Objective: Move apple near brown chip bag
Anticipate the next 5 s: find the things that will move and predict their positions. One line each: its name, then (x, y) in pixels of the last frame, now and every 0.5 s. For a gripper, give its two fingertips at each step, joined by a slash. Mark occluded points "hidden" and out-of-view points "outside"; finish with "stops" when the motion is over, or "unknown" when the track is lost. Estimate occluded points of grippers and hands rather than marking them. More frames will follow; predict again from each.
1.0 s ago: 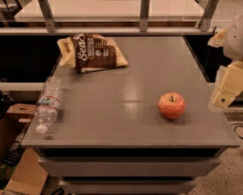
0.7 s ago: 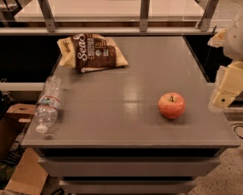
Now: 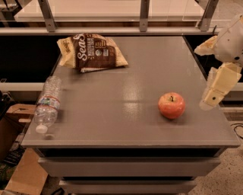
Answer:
red apple: (172, 105) (172, 105) (172, 105) (172, 105) (171, 106) (170, 103) (165, 95) (160, 91) (149, 83) (132, 77) (118, 70)
robot gripper: (204, 107)/(195, 51) (195, 113)/(187, 61) (185, 123)/(179, 71) (175, 127)/(170, 82) (167, 122)/(165, 90) (163, 116)/(161, 93) (158, 107)/(156, 85) (154, 103)/(152, 81) (142, 95)/(142, 74) (125, 88)/(127, 67) (111, 81)/(116, 61)

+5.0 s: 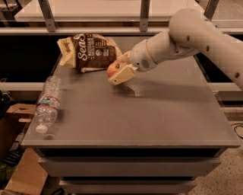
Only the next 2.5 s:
red apple: (118, 70) (109, 66) (103, 62) (103, 61) (103, 61) (104, 63)
robot gripper: (111, 81)/(116, 61) (102, 75)/(107, 56) (97, 71)/(103, 53) (96, 70)/(102, 52) (96, 70)/(102, 51) (98, 76)/(105, 47)

